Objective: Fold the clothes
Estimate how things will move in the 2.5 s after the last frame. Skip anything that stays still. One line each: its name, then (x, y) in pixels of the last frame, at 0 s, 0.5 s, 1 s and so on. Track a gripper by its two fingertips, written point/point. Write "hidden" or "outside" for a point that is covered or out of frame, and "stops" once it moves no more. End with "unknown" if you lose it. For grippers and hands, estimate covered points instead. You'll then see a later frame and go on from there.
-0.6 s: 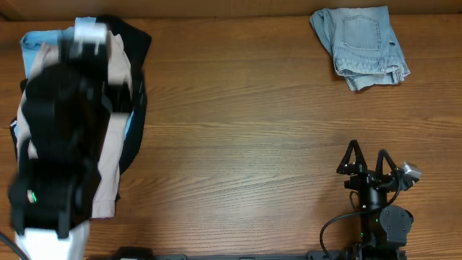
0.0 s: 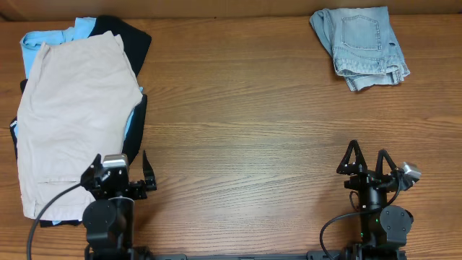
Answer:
robot's left gripper: (102, 156)/(144, 152) (108, 160)/(148, 156) (106, 155)/(146, 151) (105, 156)/(145, 152) (105, 156)/(145, 152) (113, 154)/(153, 152)

